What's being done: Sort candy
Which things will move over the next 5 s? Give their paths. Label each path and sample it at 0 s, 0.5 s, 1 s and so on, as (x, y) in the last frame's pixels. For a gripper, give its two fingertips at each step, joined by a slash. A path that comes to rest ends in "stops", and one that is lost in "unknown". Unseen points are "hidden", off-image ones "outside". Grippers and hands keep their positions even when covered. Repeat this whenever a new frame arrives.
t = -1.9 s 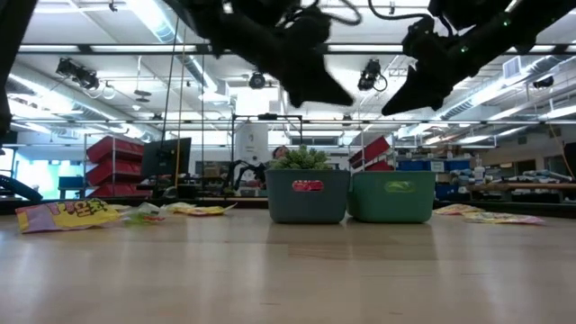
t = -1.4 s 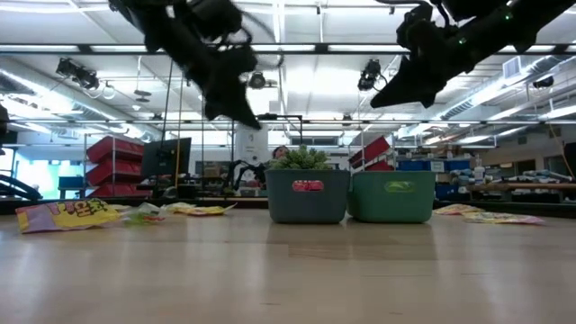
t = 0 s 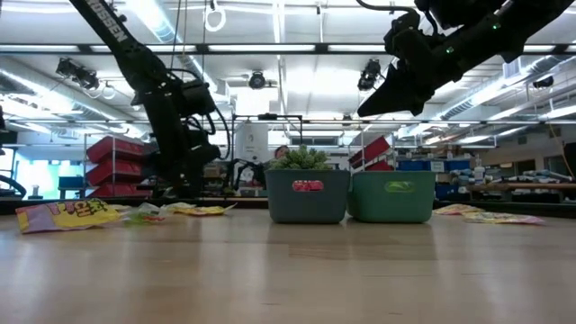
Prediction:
green candy in clear wrapper: (176, 208) (176, 209) (213, 184) (260, 153) (307, 121) (341, 137) (372, 165) (376, 169) hidden hidden hidden
robot's left gripper: (182, 193)/(198, 195) (178, 207)/(192, 210) (198, 202)/(198, 202) (256, 151)/(257, 151) (325, 106)/(325, 106) (384, 127)/(384, 127) (388, 160)/(388, 160) (396, 159)/(396, 159) (400, 170)/(402, 169) (393, 156)/(397, 155) (371, 128)/(371, 128)
robot's right gripper: (359, 113)/(360, 113) (359, 113)/(360, 113) (360, 113)/(360, 113) (374, 113)/(374, 113) (383, 118)/(383, 118) (387, 124)/(387, 124) stops

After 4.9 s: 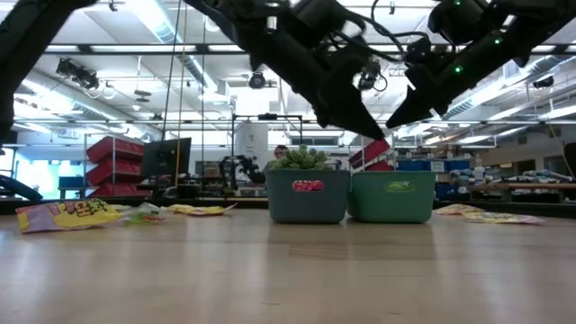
green candy in clear wrapper: (142, 215) (142, 215) (142, 215) (142, 215) (143, 214) (154, 202) (211, 173) (315, 143) (366, 144) (382, 165) hidden
robot's left gripper: (380, 136)/(381, 136) (291, 105)/(291, 105) (187, 123)/(187, 123) (137, 176)/(136, 176) (145, 198)/(127, 199) (143, 219)/(137, 221) (227, 140)/(227, 140) (328, 122)/(328, 122) (378, 161)/(378, 161) (380, 174)/(383, 173) (380, 171)/(387, 169)
robot's right gripper: (387, 125)/(387, 125) (372, 104)/(372, 104) (367, 86)/(367, 86) (352, 77)/(352, 77) (352, 79)/(352, 80) (352, 80)/(352, 80) (361, 79)/(361, 79) (387, 82)/(387, 82) (397, 84)/(397, 84) (397, 89)/(397, 89) (398, 90)/(398, 90)

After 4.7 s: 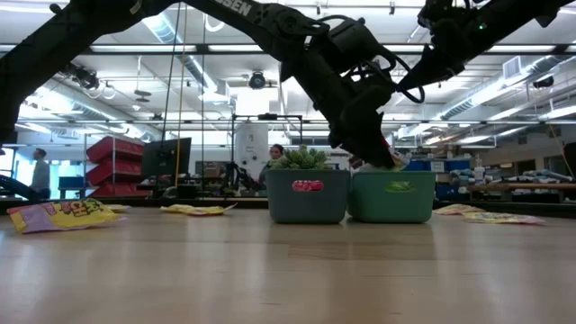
robot's left gripper: (384, 168)/(390, 167) (376, 173)/(382, 172) (364, 121)/(365, 120) (387, 107)/(387, 106) (274, 119)/(274, 119) (147, 146)/(147, 146) (57, 177)/(59, 177) (49, 212)/(54, 215) (93, 208)/(97, 210) (119, 208)/(124, 208) (128, 211)/(134, 210)
robot's right gripper: (397, 90)/(397, 90) (397, 90)/(397, 90) (398, 90)/(398, 90) (395, 81)/(395, 81) (374, 88)/(374, 88) (354, 96)/(354, 96) (337, 113)/(338, 114) stops

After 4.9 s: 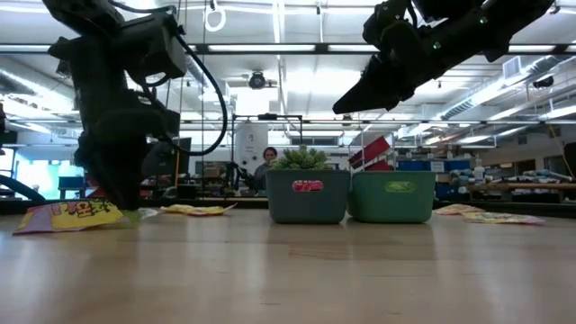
green candy in clear wrapper: (132, 215) (131, 215) (173, 176) (286, 150) (354, 134) hidden hidden hidden hidden hidden hidden
robot's left gripper: (125, 211)/(132, 210) (128, 213)/(127, 213) (183, 171)/(183, 170) (300, 117)/(300, 117) (376, 141)/(376, 141) (377, 165)/(378, 164) (381, 160)/(385, 156) (371, 131)/(371, 131) (346, 94)/(346, 94) (205, 118)/(205, 118) (104, 141)/(100, 137)
robot's right gripper: (335, 109)/(335, 110) (337, 112)/(337, 112) (340, 104)/(341, 105) (375, 94)/(376, 94) (393, 97)/(393, 97) (394, 101)/(395, 101) (394, 101)/(395, 101) (393, 100)/(394, 101) (376, 100)/(376, 100) (362, 110)/(362, 110) (355, 104)/(355, 104)

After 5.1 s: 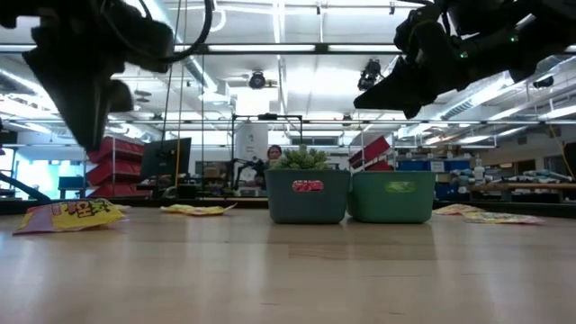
yellow and pink candy packet: (70, 216) (70, 217) (79, 192) (56, 109) (0, 61) hidden hidden hidden hidden hidden hidden
yellow plastic basket: hidden hidden hidden hidden hidden hidden hidden (29, 193) (104, 193) (171, 193) (182, 193)
robot's left gripper: (94, 151)/(88, 145) (78, 204)/(71, 202) (81, 206)/(80, 206) (51, 88)/(51, 88) outside outside outside outside (138, 208)/(138, 208) (203, 189)/(205, 188) (190, 176)/(198, 168)

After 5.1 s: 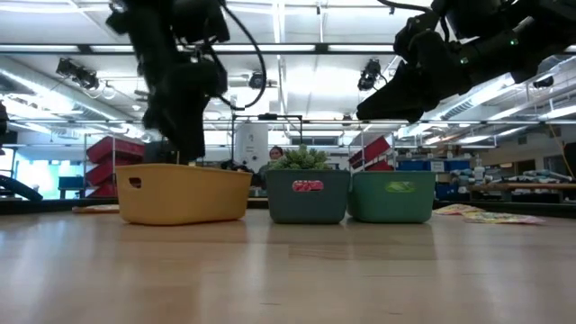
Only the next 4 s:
yellow and pink candy packet: hidden hidden hidden hidden hidden hidden (205, 125) (196, 128) (193, 156)
robot's left gripper: (193, 161)/(200, 157) (194, 154)/(195, 154) (182, 181)/(182, 180) (184, 199)/(184, 199) (181, 215)/(180, 216) (198, 191)/(198, 191) (198, 136)/(198, 136) (166, 129)/(166, 129) (156, 162)/(156, 162)

